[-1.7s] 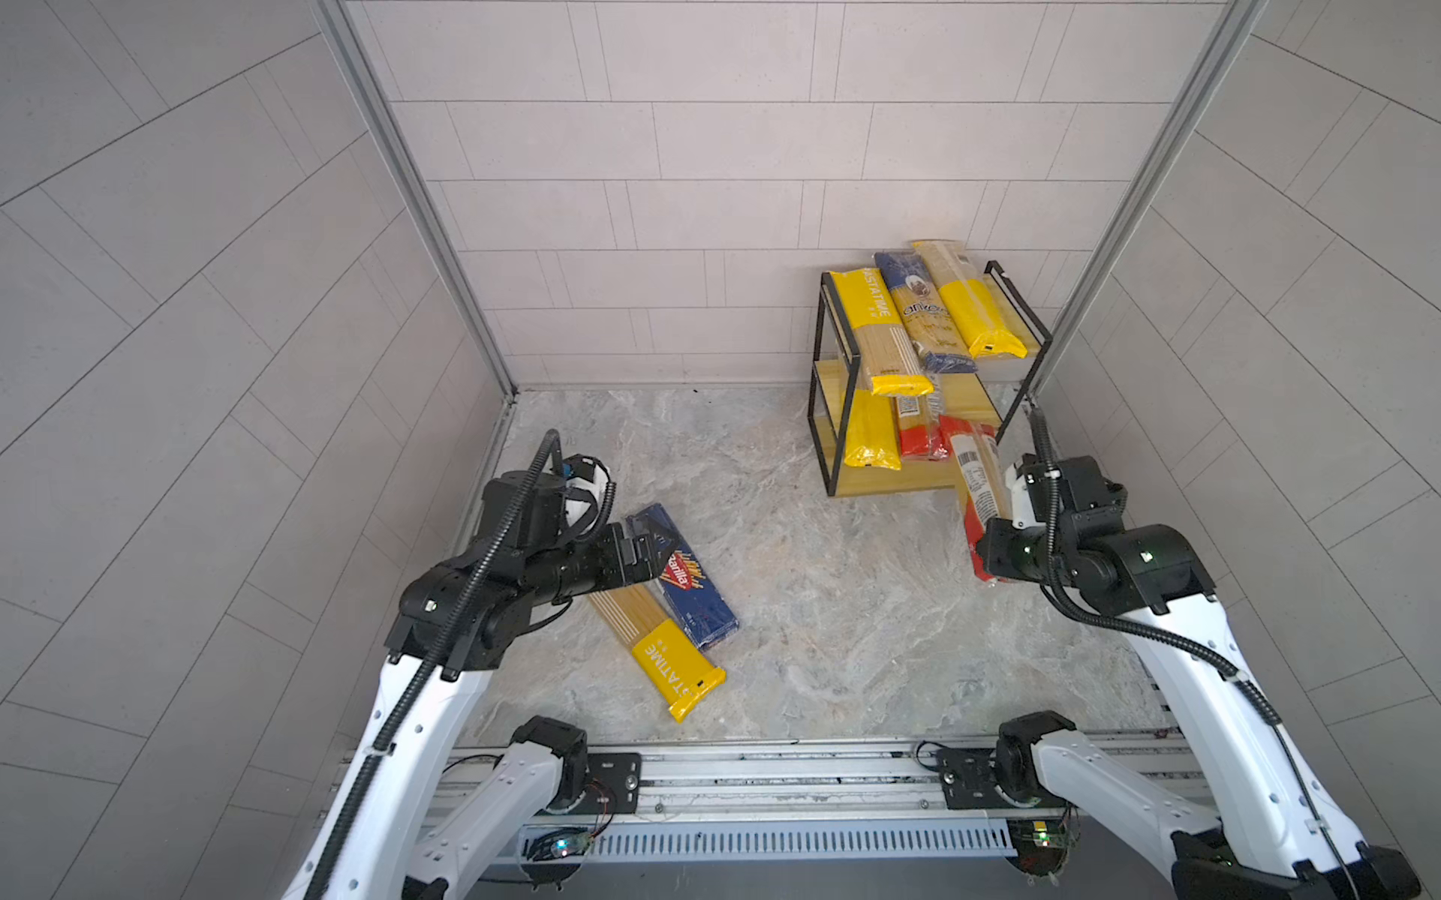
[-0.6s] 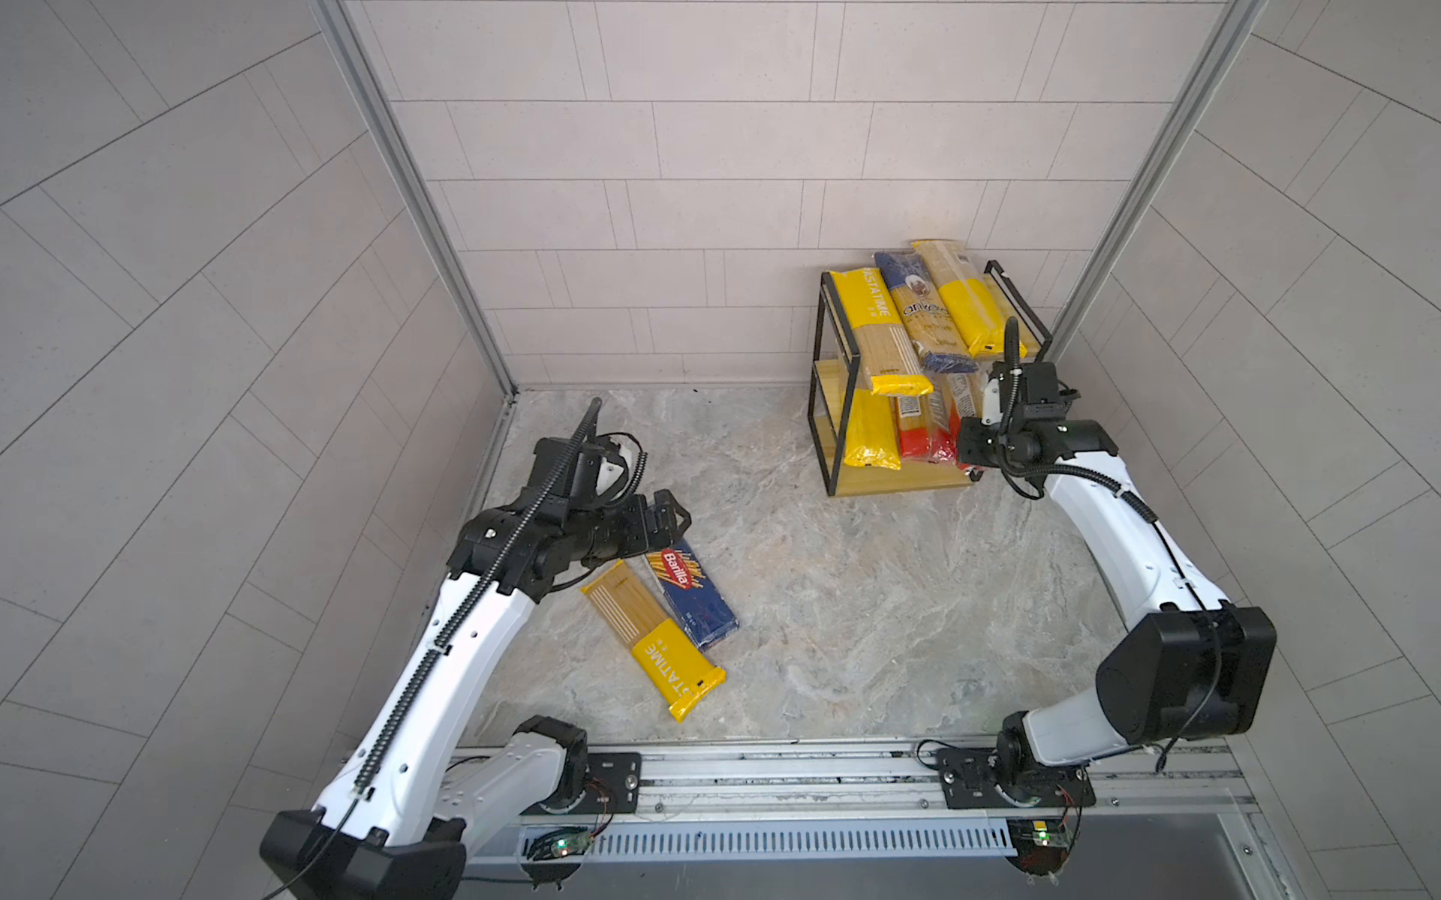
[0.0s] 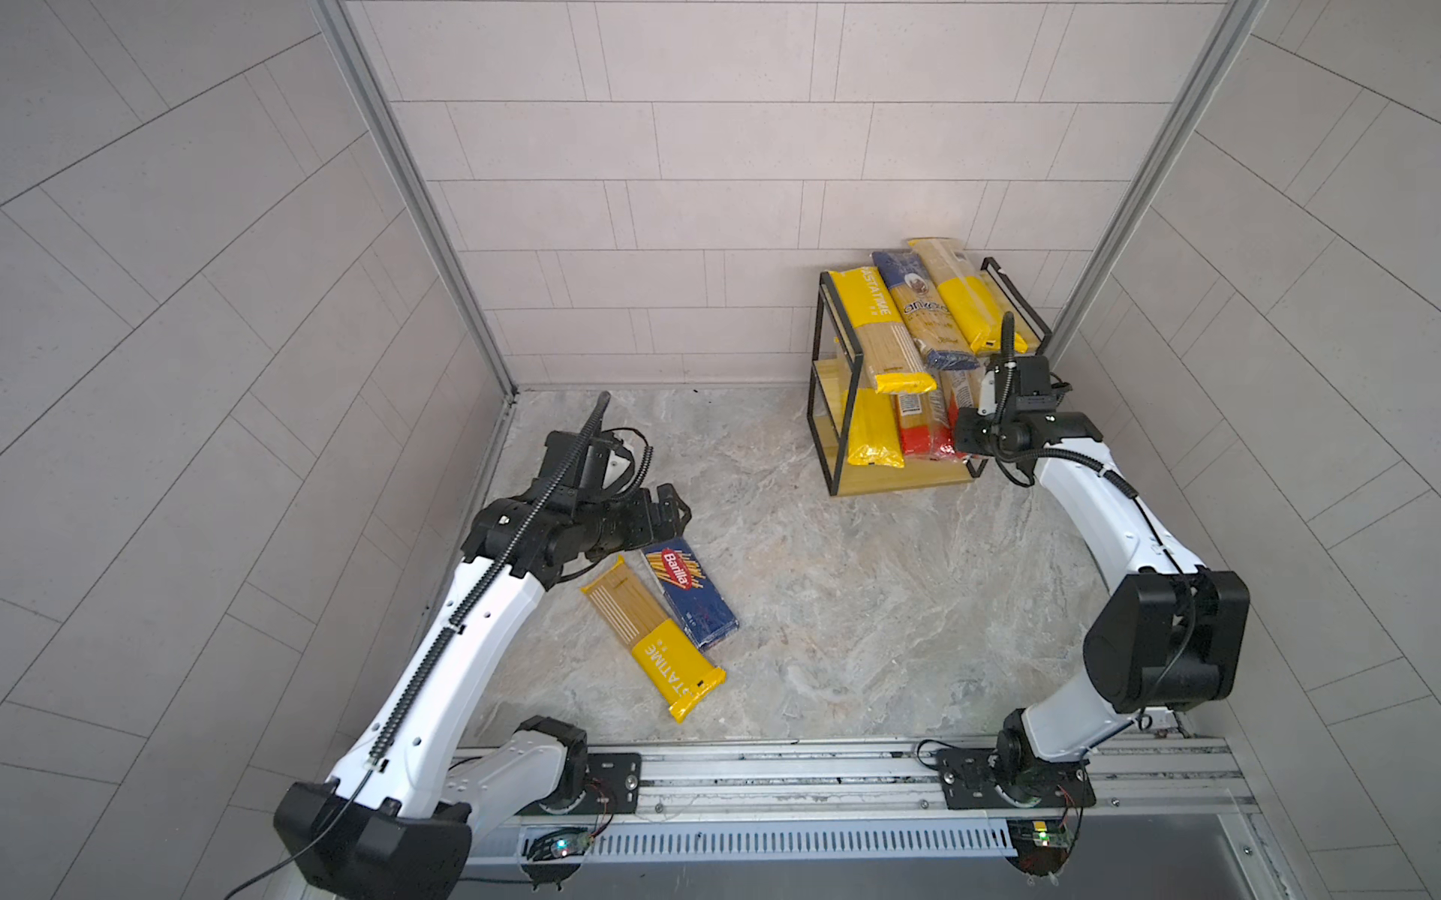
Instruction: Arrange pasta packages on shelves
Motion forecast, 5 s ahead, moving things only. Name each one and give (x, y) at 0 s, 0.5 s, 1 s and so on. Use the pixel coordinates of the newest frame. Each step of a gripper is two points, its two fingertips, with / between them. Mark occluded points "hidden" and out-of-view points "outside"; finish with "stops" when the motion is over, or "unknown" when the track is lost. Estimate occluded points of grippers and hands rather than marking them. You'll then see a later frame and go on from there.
left gripper: (691, 517)/(676, 493) (694, 516)/(680, 491) (689, 529)/(677, 504) (673, 564)/(664, 539) (662, 585)/(655, 561) (675, 550)/(666, 528) (687, 525)/(674, 500) (694, 515)/(681, 490) (690, 517)/(675, 492) (680, 529)/(666, 504) (666, 556)/(660, 533)
right gripper: (952, 441)/(961, 418) (951, 431)/(960, 407) (957, 432)/(966, 407) (974, 448)/(985, 422) (990, 452)/(1001, 425) (989, 411)/(1003, 387) (986, 394)/(1000, 370) (992, 396)/(1005, 373) (997, 403)/(1008, 379) (988, 418)/(1002, 396) (997, 448)/(1009, 423)

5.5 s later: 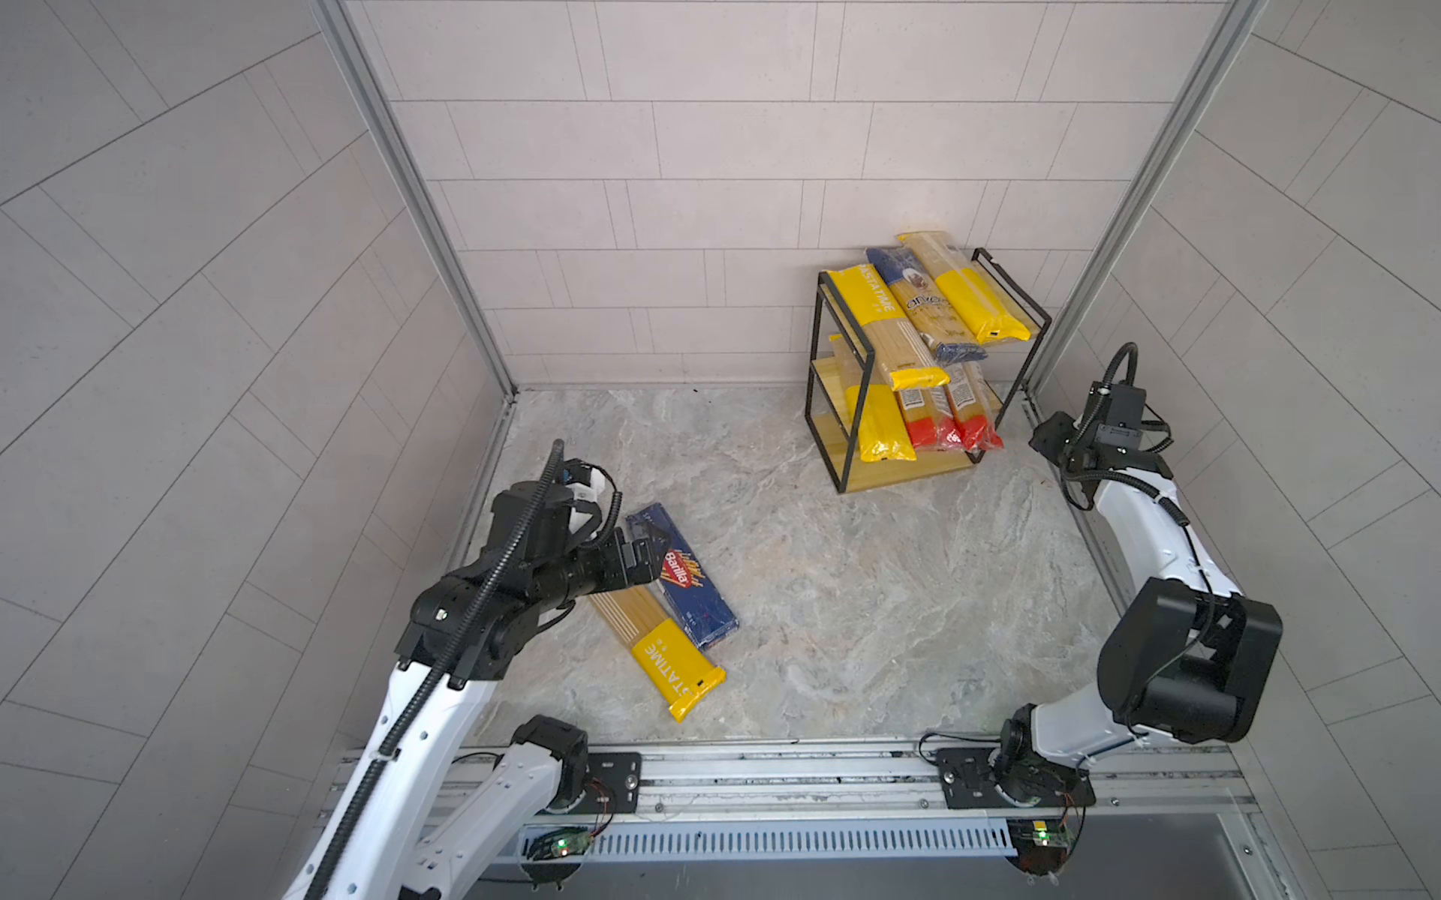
red-ended spaghetti bag: (966, 396) (966, 396) (966, 396) (966, 396) (964, 396) (961, 396) (934, 397) (907, 398) stops
black-framed wooden shelf rack: (916, 371) (916, 371) (916, 371) (916, 371) (912, 371) (910, 371) (887, 370) (865, 369) stops
left gripper: (660, 569)/(653, 547) (684, 524)/(672, 500) (693, 508)/(679, 485) (694, 504)/(678, 481) (691, 511)/(676, 486) (684, 520)/(669, 497) (670, 547)/(657, 524) (655, 574)/(646, 551) (646, 589)/(648, 558) (622, 646)/(626, 610) (599, 684)/(606, 643)
right gripper: (1031, 443)/(1045, 421) (1020, 415)/(1033, 400) (1012, 406)/(1028, 392) (1002, 405)/(1020, 394) (1002, 412)/(1018, 398) (1002, 412)/(1018, 398) (967, 432)/(985, 418) (932, 452)/(952, 439) (914, 495)/(930, 481) (817, 598)/(833, 592) (720, 643)/(739, 668)

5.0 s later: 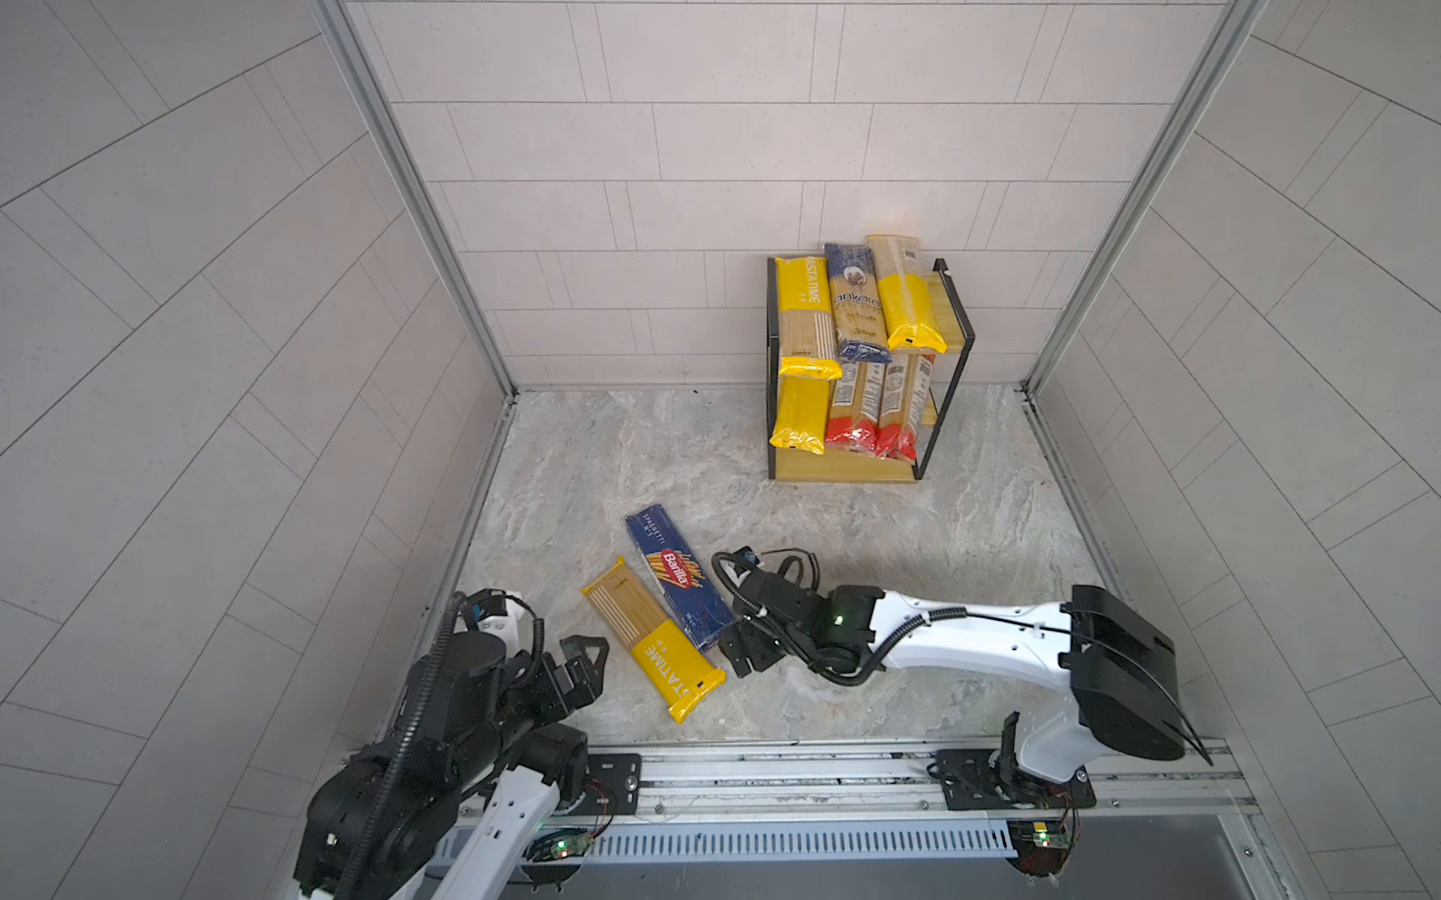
blue Barilla spaghetti box: (680, 576) (680, 576) (680, 576) (680, 573) (678, 567) (717, 583) (801, 581) (862, 545) (857, 519) (838, 496) (820, 473)
left gripper: (599, 684)/(606, 643) (594, 691)/(599, 650) (594, 691)/(599, 650) (597, 686)/(601, 645) (597, 684)/(601, 643) (597, 683)/(602, 641) (599, 675)/(606, 634) (608, 659)/(615, 620) (617, 638)/(622, 600) (621, 617)/(625, 580) (625, 597)/(627, 561)
right gripper: (720, 643)/(739, 668) (671, 632)/(689, 661) (673, 614)/(694, 646) (684, 596)/(709, 629) (682, 592)/(709, 625) (736, 626)/(755, 652) (814, 634)/(831, 660) (861, 598)/(876, 626) (851, 567)/(865, 592) (830, 539)/(843, 564) (808, 512)/(821, 536)

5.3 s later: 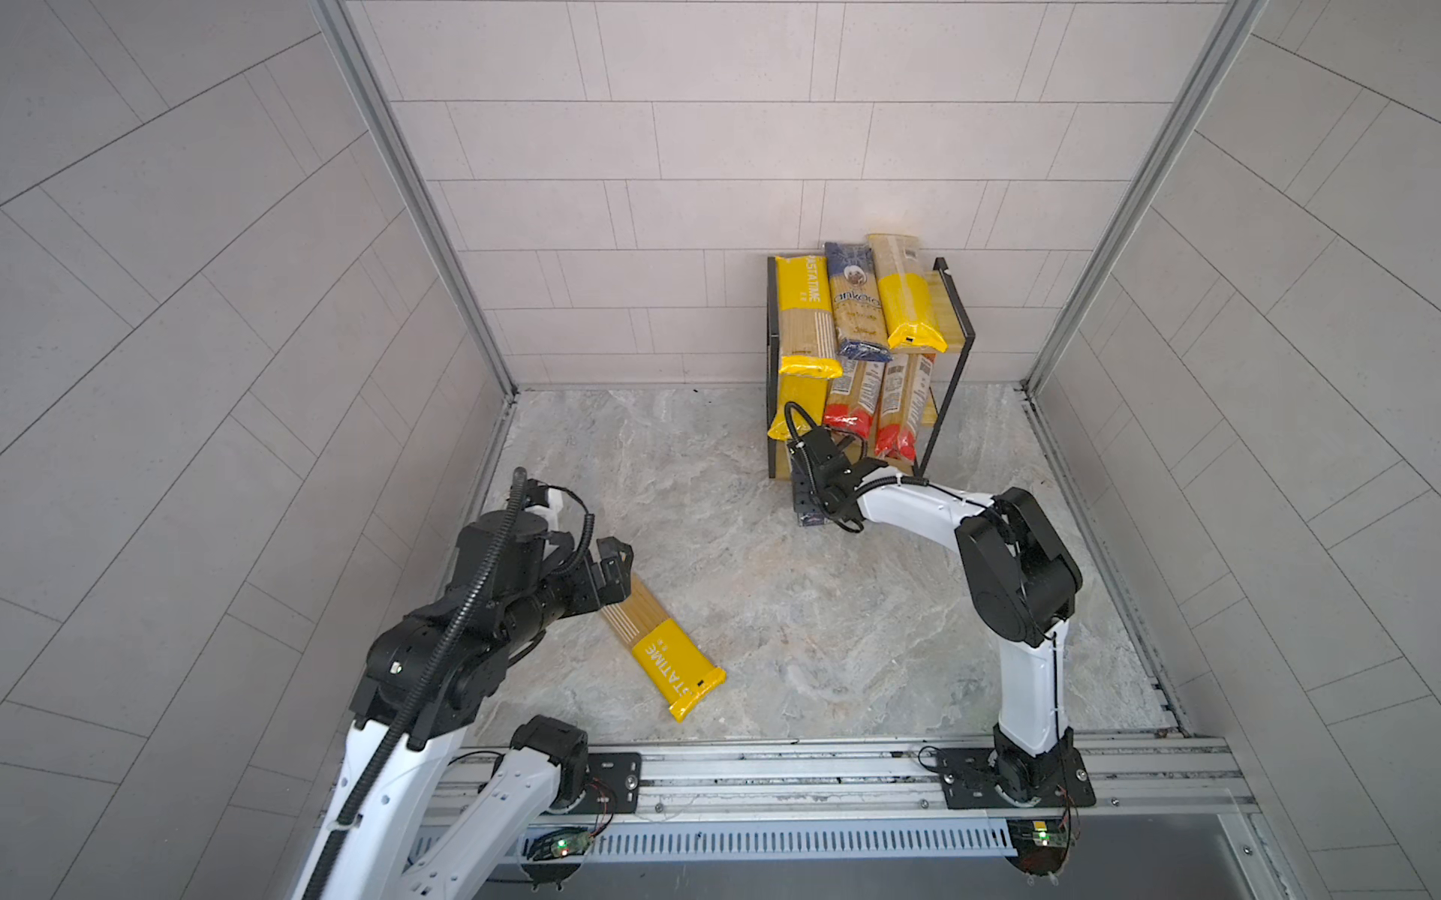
left gripper: (628, 585)/(628, 549) (624, 592)/(626, 555) (619, 598)/(624, 560) (624, 583)/(626, 544) (630, 571)/(633, 535) (626, 578)/(628, 538) (633, 566)/(633, 531) (615, 596)/(617, 556) (573, 686)/(580, 641) (551, 728)/(560, 682) (551, 722)/(560, 677)
right gripper: (795, 495)/(808, 520) (805, 507)/(816, 534) (815, 520)/(824, 549) (797, 502)/(808, 529) (797, 500)/(811, 524) (804, 524)/(815, 551) (797, 505)/(808, 532) (741, 578)/(759, 610) (680, 671)/(703, 703) (648, 686)/(673, 719) (678, 661)/(704, 684)

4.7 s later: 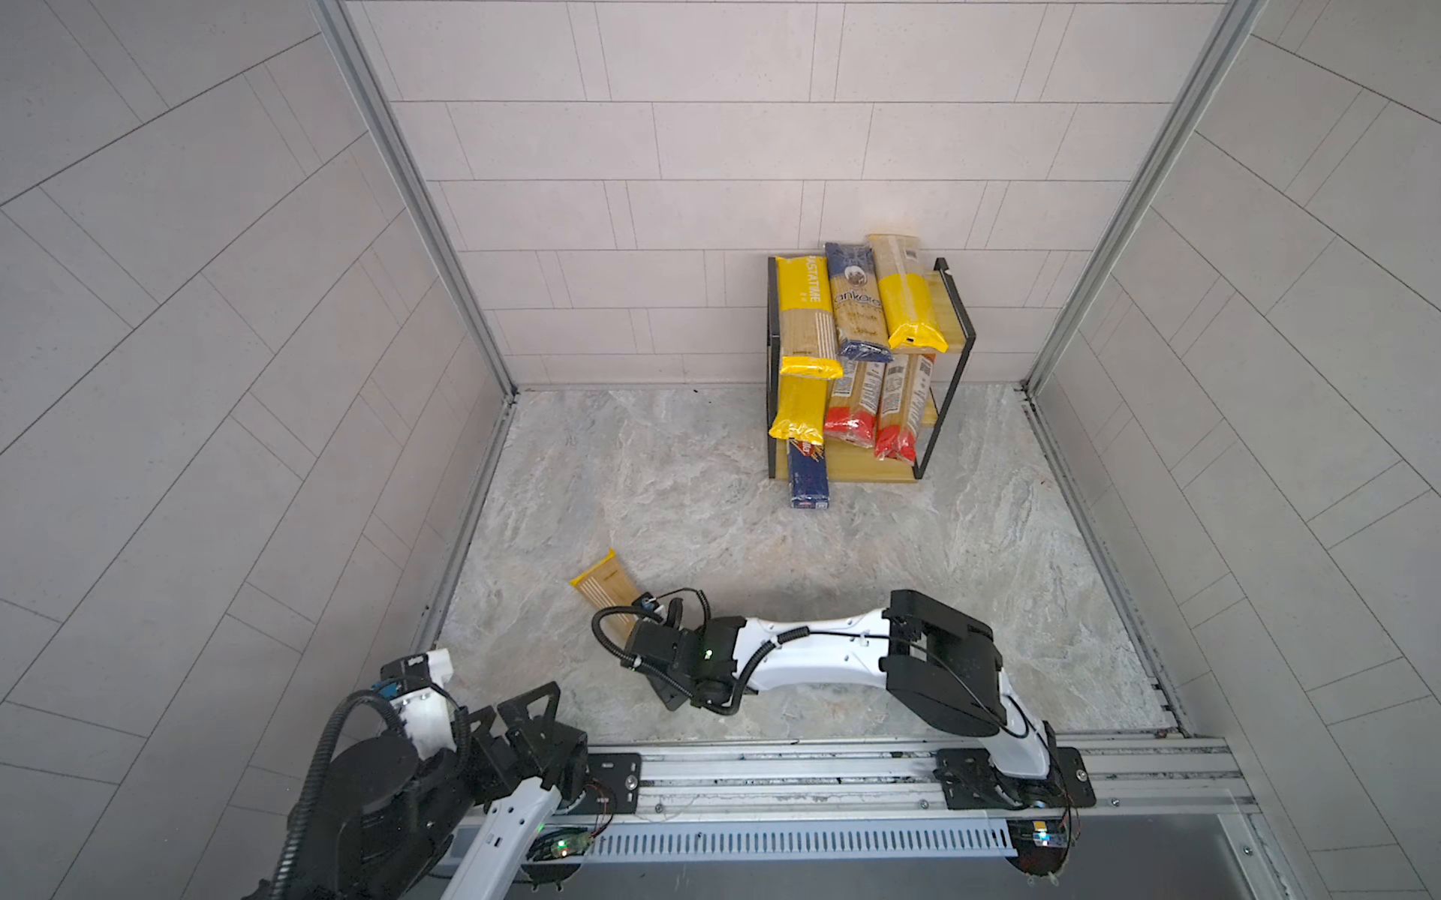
red-ended spaghetti bag: (905, 398) (905, 398) (905, 398) (905, 398) (905, 398) (905, 398) (887, 365) stops
yellow spaghetti bag: (642, 625) (682, 610) (776, 596) (867, 583) (892, 567) (885, 522) (871, 481) (867, 471) (856, 445) stops
left gripper: (547, 731)/(556, 686) (554, 715)/(563, 670) (586, 668)/(594, 624) (624, 612)/(630, 574) (630, 592)/(637, 553) (644, 567)/(648, 533) (655, 538)/(653, 506) stops
right gripper: (644, 670)/(669, 704) (700, 655)/(727, 670) (786, 638)/(812, 654) (867, 619)/(894, 637) (887, 596)/(914, 614) (878, 544)/(903, 560) (865, 506)/(889, 520) (869, 496)/(894, 509) (861, 464)/(883, 477) (855, 461)/(876, 472) (863, 477)/(880, 488)

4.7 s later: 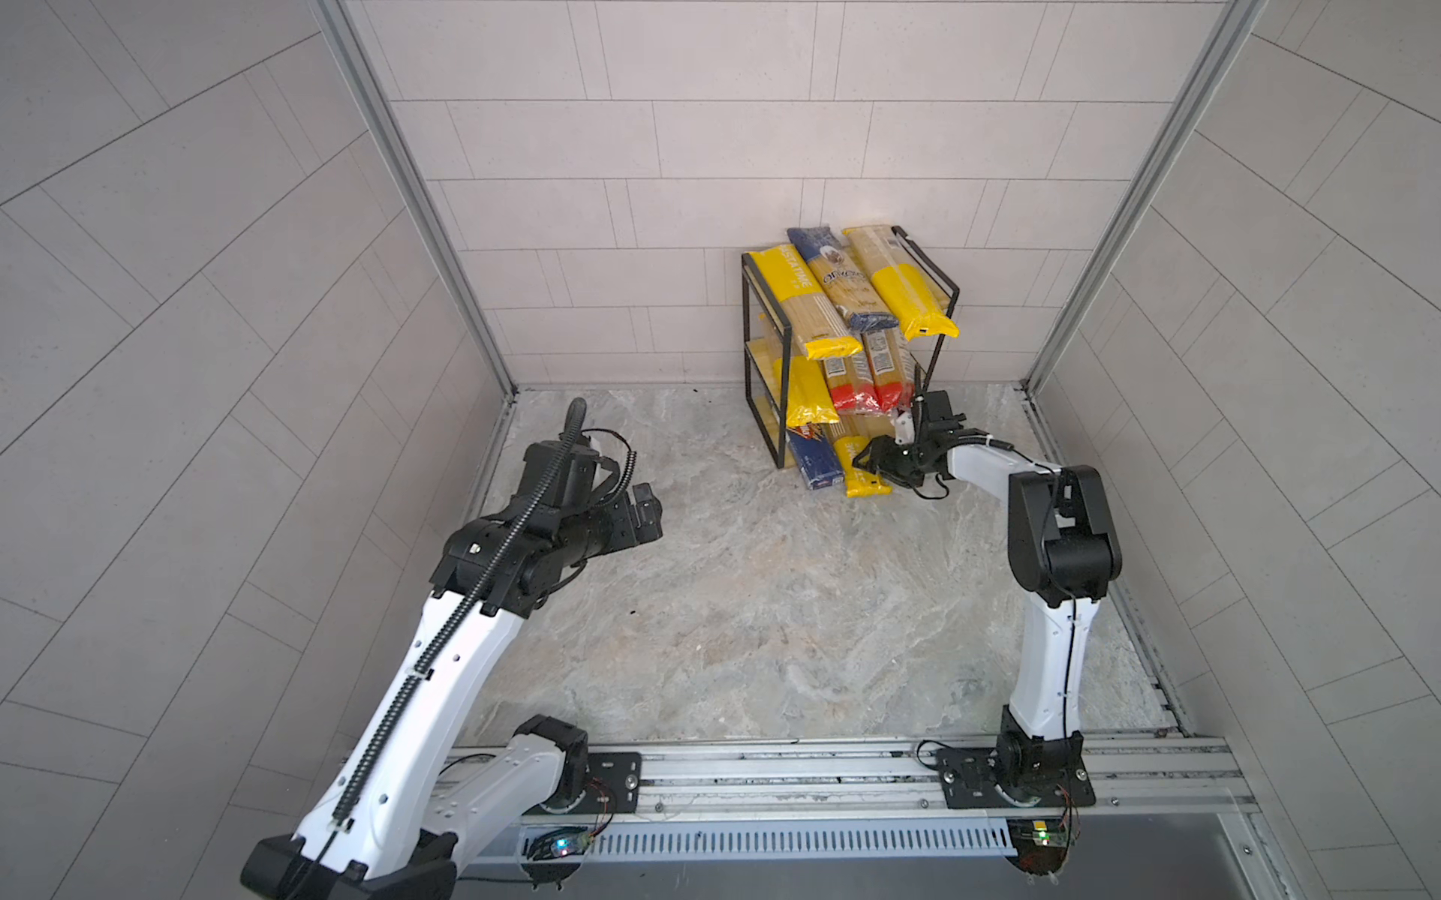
red-ended spaghetti bag: (885, 362) (885, 362) (885, 362) (885, 362) (885, 362) (887, 363) (889, 364) (890, 366) (892, 373) (891, 390) (886, 393)
left gripper: (660, 529)/(657, 497) (648, 542)/(646, 508) (647, 544)/(644, 511) (651, 540)/(646, 506) (653, 538)/(648, 504) (654, 533)/(650, 500) (655, 528)/(651, 496) (651, 530)/(647, 497) (642, 539)/(639, 503) (632, 553)/(630, 518) (627, 553)/(627, 523)
right gripper: (853, 461)/(874, 470) (869, 488)/(885, 500) (873, 496)/(887, 503) (874, 478)/(889, 487) (903, 434)/(914, 448) (905, 424)/(919, 426) (907, 414)/(924, 405) (904, 415)/(921, 414) (898, 427)/(914, 435) (898, 461)/(911, 449) (897, 502)/(907, 512)

